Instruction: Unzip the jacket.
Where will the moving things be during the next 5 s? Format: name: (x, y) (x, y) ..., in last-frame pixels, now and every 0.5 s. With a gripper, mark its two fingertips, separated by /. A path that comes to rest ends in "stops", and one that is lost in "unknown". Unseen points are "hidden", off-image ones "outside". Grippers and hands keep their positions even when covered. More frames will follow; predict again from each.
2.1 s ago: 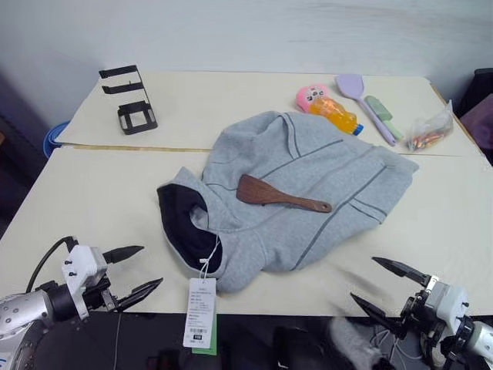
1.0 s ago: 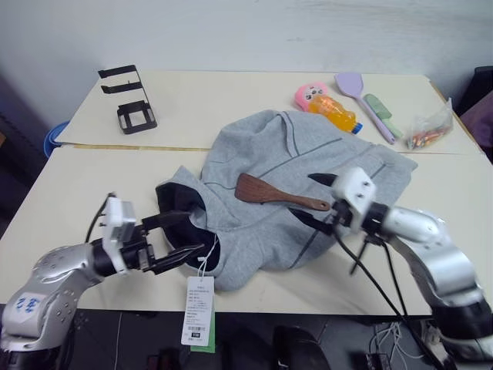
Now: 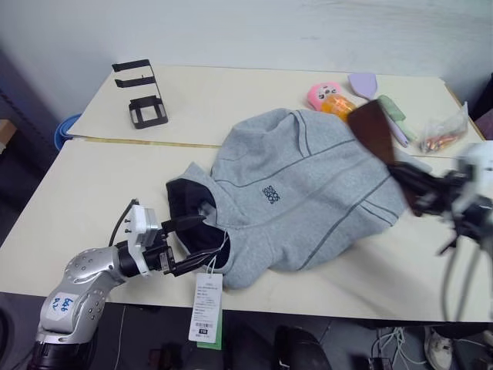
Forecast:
gray hooded zip jacket: (291, 195) (281, 194) (276, 194) (290, 195) (285, 193) (276, 192) (279, 192) (295, 201) (305, 220) (306, 239) (307, 240)
brown wooden spatula: (384, 150) hidden hidden (488, 235) hidden (484, 245) stops
white and green paper tags: (206, 311) (202, 310) (198, 312) (206, 313) (204, 310) (198, 311) (200, 311) (200, 311) (186, 312) (166, 312) (165, 312)
orange soda bottle: (346, 113) (333, 112) (328, 111) (345, 112) (338, 111) (327, 109) (333, 109) (343, 112) stops
pink plush toy: (324, 96) (311, 97) (305, 95) (322, 94) (316, 95) (305, 93) (310, 93) (320, 95) stops
left gripper: (206, 217)/(221, 249) (210, 218)/(221, 253) (187, 216)/(199, 249) (195, 222)/(206, 258) (210, 223)/(221, 261) (219, 217)/(227, 256) (218, 214)/(227, 252) (216, 216)/(224, 252) (204, 220)/(212, 255) (187, 228)/(194, 260) (166, 246)/(172, 278)
right gripper: (387, 165)/(390, 171) outside (420, 183)/(398, 224) (349, 212)/(341, 254) (393, 192)/(379, 227) (398, 177)/(388, 205) (387, 187)/(382, 200) (396, 238)/(393, 243) (406, 301)/(402, 308) (401, 335)/(394, 352) (364, 269)/(349, 322)

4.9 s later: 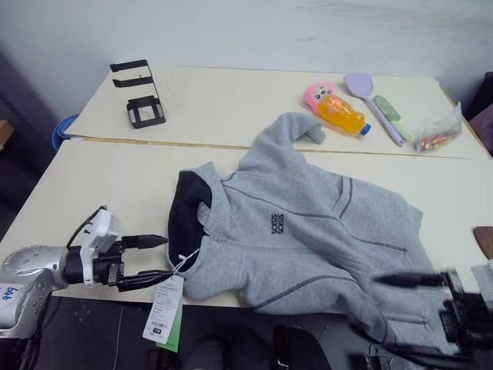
gray hooded zip jacket: (305, 240) (313, 243) (310, 242) (311, 242) (313, 242) (313, 242) (314, 242) (313, 241) (314, 241) stops
white and green paper tags: (164, 311) (167, 312) (169, 312) (211, 294) (258, 264) (257, 264) (257, 264) (261, 249) (297, 226) (377, 223) (479, 229)
left gripper: (169, 240)/(174, 273) (155, 270)/(164, 299) (169, 294)/(171, 300) (211, 270)/(213, 273) (261, 237)/(263, 241) (230, 219)/(227, 253) (234, 217)/(230, 255) (235, 222)/(233, 258) stops
right gripper: (373, 279)/(356, 331) (327, 230)/(320, 285) (331, 226)/(322, 276) (340, 225)/(328, 269) (350, 225)/(337, 263) (303, 240)/(292, 254) (252, 254)/(251, 256) (254, 242)/(253, 244) (295, 210)/(295, 213) (379, 206)/(379, 210) (480, 215)/(480, 222)

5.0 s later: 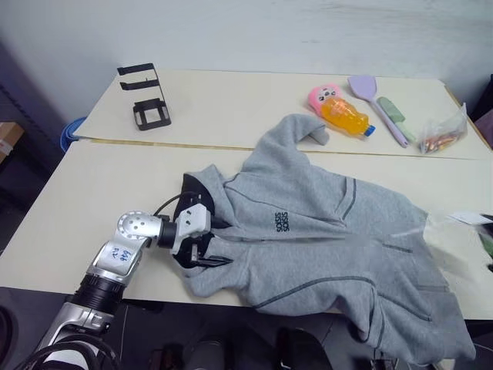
gray hooded zip jacket: (317, 243) (316, 241) (325, 239) (310, 240) (317, 235) (315, 233) (311, 233) (307, 235) (307, 236) (317, 238) (320, 238)
brown wooden spatula: (489, 242) (487, 234) (490, 226) (483, 234) (486, 235) (484, 234) (483, 233) (481, 233) (481, 234) hidden (487, 241)
white and green paper tags: (479, 229) hidden hidden hidden hidden hidden hidden hidden (440, 214) (445, 215) (455, 217)
orange soda bottle: (346, 116) (335, 116) (336, 116) (322, 122) (317, 122) (313, 123) (310, 123) (309, 123) (312, 121) (325, 120) (326, 120)
pink plush toy: (325, 98) (312, 100) (313, 100) (306, 99) (302, 100) (297, 101) (294, 102) (293, 102) (296, 99) (309, 96) (310, 95)
left gripper: (233, 225)/(233, 261) (227, 229)/(228, 264) (226, 230)/(228, 265) (222, 232)/(223, 267) (218, 234)/(220, 270) (215, 236)/(215, 273) (213, 239)/(211, 275) (211, 240)/(211, 276) (210, 240)/(211, 277) (217, 239)/(217, 276) (219, 238)/(220, 275)
right gripper: (480, 215)/(480, 222) outside outside outside outside outside outside outside (471, 203)/(437, 224) (420, 216)/(412, 222) (433, 222)/(431, 224)

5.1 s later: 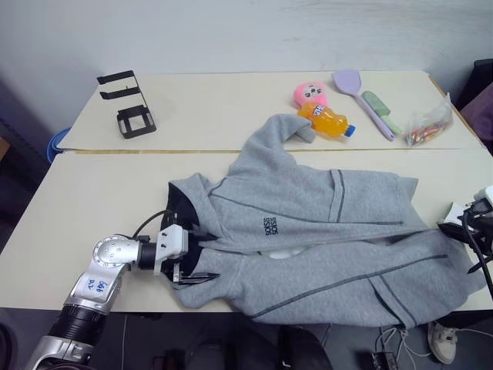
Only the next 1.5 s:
gray hooded zip jacket: (320, 237) (322, 236) (310, 233) (305, 233)
white and green paper tags: (458, 217) (476, 211) (480, 214) (474, 211)
orange soda bottle: (326, 120) (327, 122) (317, 125) (314, 122)
pink plush toy: (310, 96) (310, 98) (301, 103) (298, 99)
left gripper: (219, 237)/(220, 274) (221, 239)/(223, 276) (216, 240)/(217, 276) (195, 242)/(198, 278)
right gripper: (439, 222)/(438, 224) outside outside (455, 199)/(428, 227)

